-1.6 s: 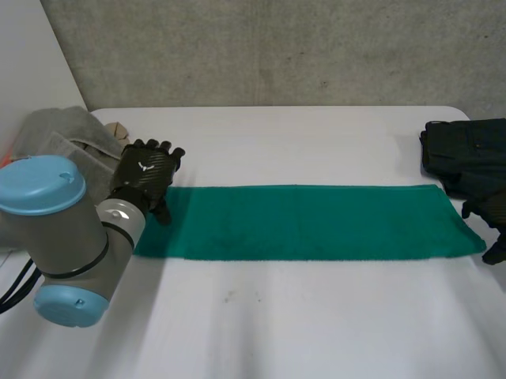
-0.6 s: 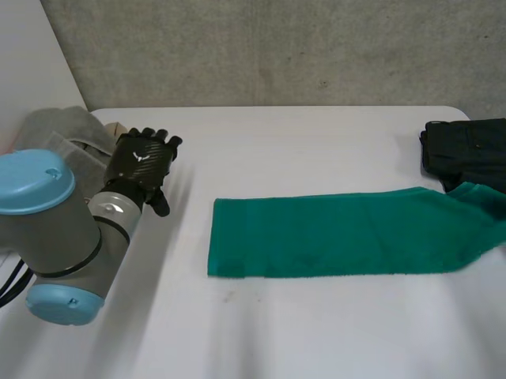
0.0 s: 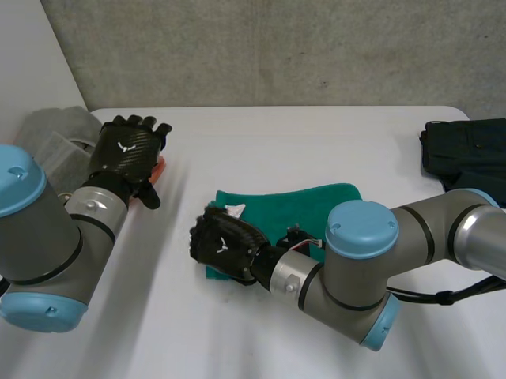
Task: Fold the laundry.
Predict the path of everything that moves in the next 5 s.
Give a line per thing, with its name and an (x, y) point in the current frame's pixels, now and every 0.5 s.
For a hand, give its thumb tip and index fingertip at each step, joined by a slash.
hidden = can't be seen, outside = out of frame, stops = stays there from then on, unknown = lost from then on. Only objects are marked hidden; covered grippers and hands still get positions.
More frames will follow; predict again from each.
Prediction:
green towel: (289, 232) (279, 233) (269, 235) (259, 236) (259, 236) (258, 236) (256, 235) (260, 231) (268, 224) (275, 218) (355, 183)
left robot hand: (155, 205)/(168, 128) (168, 197)/(179, 118) (181, 188)/(191, 108) (194, 179)/(203, 98) (208, 227)/(229, 155) (233, 216)/(263, 142) (247, 209)/(287, 131) (251, 207)/(295, 129) (248, 210)/(293, 133) (245, 212)/(290, 136) (243, 209)/(288, 132)
right robot hand: (207, 265)/(195, 251) (233, 250)/(216, 217) (259, 235)/(238, 183) (285, 220)/(259, 148) (300, 235)/(273, 169) (300, 244)/(273, 186) (281, 242)/(262, 204) (279, 238)/(263, 209) (288, 235)/(271, 204) (298, 231)/(279, 199) outside

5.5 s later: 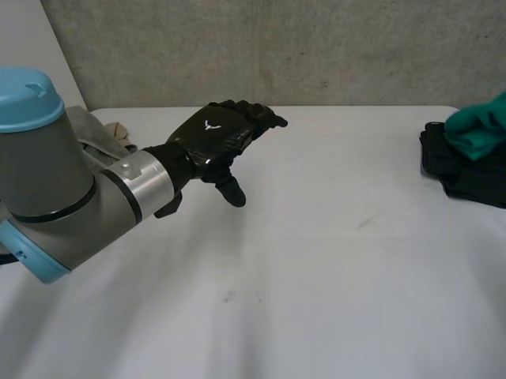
green towel: (484, 129) (483, 141) (482, 145) stops
grey towel: (60, 172) (60, 172) (98, 171) (162, 170) (226, 168) (318, 233) (318, 233) (318, 233) (318, 233) (297, 216) (269, 191)
left robot hand: (240, 203)/(285, 124) (241, 203)/(287, 122) (246, 189)/(285, 115) (253, 167)/(281, 104) (260, 145)/(276, 93) (289, 193)/(314, 115) (255, 231)/(283, 169) (330, 234)/(364, 184) (320, 213)/(354, 160) (291, 180)/(323, 133) (251, 136)/(276, 97)
right robot hand: outside outside outside outside (409, 209)/(387, 142) (414, 205)/(396, 137) (394, 241)/(365, 178) (421, 246)/(401, 185) (427, 240)/(407, 178) (406, 230)/(386, 169) (375, 219)/(354, 160)

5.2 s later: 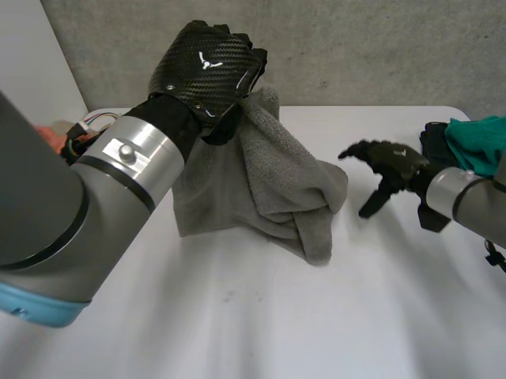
grey towel: (258, 182) (285, 190) (312, 199) (295, 91) (304, 182) (309, 214) (310, 215) (310, 216) (310, 217) (309, 215) (308, 212)
left robot hand: (236, 118)/(257, 83) (211, 144)/(229, 113) (187, 170)/(202, 144) (187, 83)/(198, 49) (177, 215)/(196, 181) (177, 255)/(195, 224) (178, 260)/(193, 233) (166, 242)/(178, 219) (150, 220)/(161, 199) (142, 219)/(153, 197) (130, 213)/(141, 189)
right robot hand: (362, 214)/(341, 156) (384, 208)/(361, 162) (407, 202)/(381, 167) (410, 96)/(396, 64) (391, 203)/(373, 172) (386, 239)/(366, 207) (386, 244)/(365, 211) (420, 253)/(389, 208) (450, 249)/(407, 194) (431, 226)/(394, 184) (421, 216)/(397, 186)

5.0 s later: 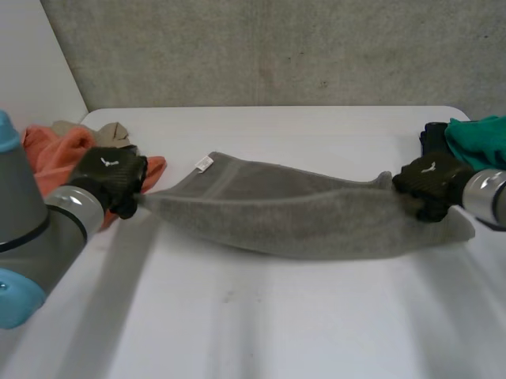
grey towel: (308, 212) (308, 229) (302, 77) (293, 191) (299, 207) (299, 207) (300, 212) (300, 218) (301, 219) (308, 217) (336, 220)
left robot hand: (130, 213)/(141, 189) (136, 217)/(150, 189) outside (147, 180)/(157, 152) (139, 189)/(150, 159) (138, 193)/(150, 162) (146, 192)/(158, 163) (154, 191)/(165, 164) (162, 196)/(178, 156) (169, 205)/(190, 145) (167, 214)/(186, 148)
right robot hand: (421, 216)/(397, 186) (455, 243)/(420, 212) (461, 57)/(450, 40) (405, 239)/(380, 201) (425, 249)/(390, 204) (416, 249)/(389, 219) (429, 232)/(409, 203) (442, 215)/(429, 186) (441, 218)/(428, 176) (445, 229)/(430, 175) (504, 225)/(500, 202)

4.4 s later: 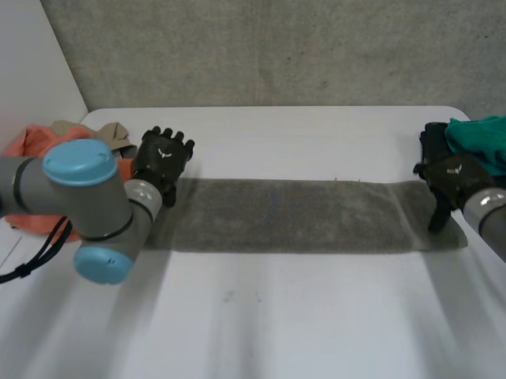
grey towel: (302, 216) (330, 220) (330, 215) (285, 227) (297, 228) (263, 230) (265, 230) (262, 232) (258, 229) (265, 211) (347, 153)
left robot hand: (170, 204)/(191, 144) (167, 212)/(187, 147) (152, 213)/(167, 142) (163, 208)/(182, 136) (209, 217)/(232, 144) (192, 207)/(208, 131) (248, 232)/(262, 166) (231, 247)/(248, 181) (242, 226)/(283, 157) (244, 216)/(294, 145) (236, 207)/(284, 135)
right robot hand: (433, 230)/(416, 170) (493, 226)/(486, 197) (367, 189)/(345, 160) (241, 217)/(226, 175) (383, 248)/(363, 214) (247, 246)/(221, 204) (302, 236)/(282, 175) (307, 239)/(283, 179) (290, 259)/(264, 201) (289, 236)/(268, 194) (340, 183)/(323, 147)

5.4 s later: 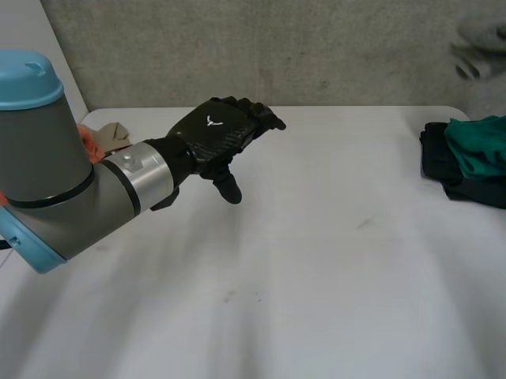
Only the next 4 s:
grey towel: (486, 49) (489, 140) stops
orange towel: (73, 183) (73, 183) (73, 183) (74, 183) (80, 181) (154, 201) (249, 229) stops
left robot hand: (236, 200)/(283, 127) (242, 205)/(290, 131) (242, 196)/(289, 115) (174, 136)/(194, 53) (109, 155)/(123, 111) (172, 190)/(189, 140) (259, 231)/(283, 157) (133, 245)/(157, 197) (149, 239)/(161, 217)
right robot hand: outside outside outside outside (365, 252)/(331, 185) (387, 238)/(360, 170) (412, 234)/(392, 163) (394, 284)/(363, 223) (376, 274)/(358, 235)

